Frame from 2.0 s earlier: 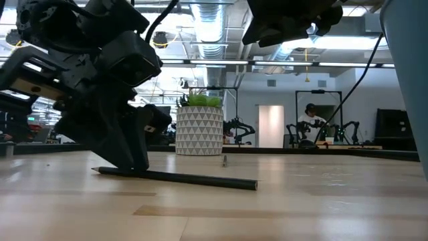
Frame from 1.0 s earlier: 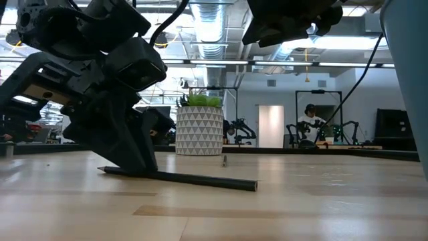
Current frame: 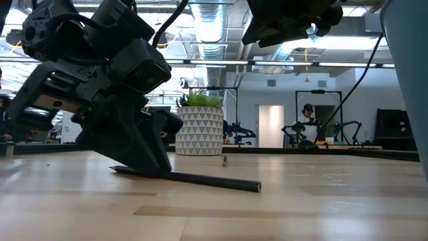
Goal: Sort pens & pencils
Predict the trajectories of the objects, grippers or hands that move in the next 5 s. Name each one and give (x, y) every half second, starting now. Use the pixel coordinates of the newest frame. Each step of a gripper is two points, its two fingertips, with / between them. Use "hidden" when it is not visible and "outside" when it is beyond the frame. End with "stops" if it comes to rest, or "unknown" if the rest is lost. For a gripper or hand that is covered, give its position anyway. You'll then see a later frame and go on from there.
black pencil: (185, 177) (197, 177) (198, 177) (198, 176) (198, 176) (198, 176) (198, 176) (198, 176) (198, 176) (198, 176) (208, 176)
robot's left gripper: (170, 178)/(161, 179) (183, 197)/(173, 196) (182, 198)/(172, 198) (181, 200)/(175, 201) (178, 201)/(176, 201) (177, 201)/(176, 201) (176, 201)/(175, 201) (176, 201)/(175, 201) (176, 201)/(175, 201) (178, 200)/(177, 200) (195, 184)/(194, 184)
robot's right gripper: (245, 42)/(262, 45) (245, 43)/(262, 46) (245, 44)/(262, 47) (246, 45)/(262, 48) (246, 45)/(262, 48) (246, 45)/(262, 48) (246, 45)/(262, 48) (246, 45)/(262, 48) (246, 45)/(263, 47) outside/(287, 2) outside

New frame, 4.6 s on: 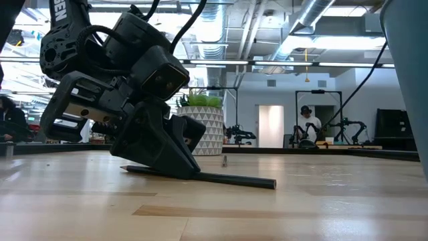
black pencil: (198, 176) (211, 176) (224, 177) (227, 152) (214, 85) (190, 1) hidden hidden hidden hidden hidden
robot's left gripper: (179, 199)/(178, 199) (198, 181)/(197, 181) (211, 178)/(210, 178) (231, 170)/(230, 170) (214, 84)/(213, 84) outside outside outside outside outside outside
robot's right gripper: outside outside outside outside outside outside outside outside outside (306, 6)/(318, 12) (313, 17)/(325, 26)

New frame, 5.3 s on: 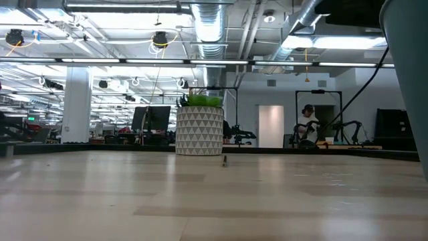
robot's right gripper: (315, 11)/(327, 20) outside/(313, 9) outside outside outside outside outside outside outside stops

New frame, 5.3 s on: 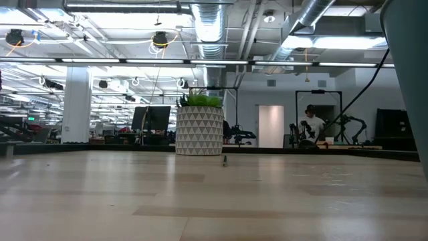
robot's left gripper: outside outside outside outside outside outside outside (226, 6)/(223, 1) (223, 17)/(220, 14) (212, 39)/(209, 36) (201, 51)/(197, 48)

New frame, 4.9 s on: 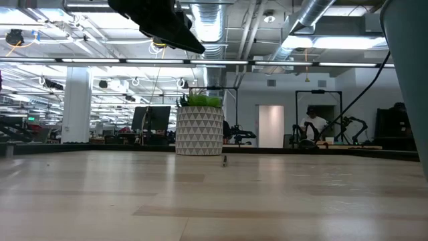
robot's left gripper: (202, 51)/(198, 48) (201, 47)/(196, 43) (201, 46)/(196, 41) (201, 46)/(196, 41) (201, 46)/(196, 41) (201, 46)/(196, 41) (201, 46)/(195, 41) (201, 46)/(195, 41) (205, 40)/(200, 35) (205, 40)/(201, 34) (195, 63)/(190, 61)
robot's right gripper: outside outside outside outside outside outside outside outside outside outside (310, 16)/(313, 23)

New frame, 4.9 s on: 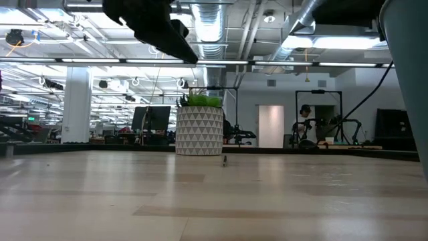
robot's left gripper: (195, 61)/(190, 59) (194, 91)/(188, 91) (201, 113)/(200, 114) (213, 103)/(217, 100) (227, 125)/(232, 123) (215, 130)/(223, 129) (210, 134)/(218, 132) (214, 137)/(221, 135) (227, 129)/(234, 126) (228, 129)/(231, 127) (233, 150)/(234, 149)
robot's right gripper: (315, 15)/(318, 21) (305, 22)/(308, 28) (304, 20)/(307, 26) stops

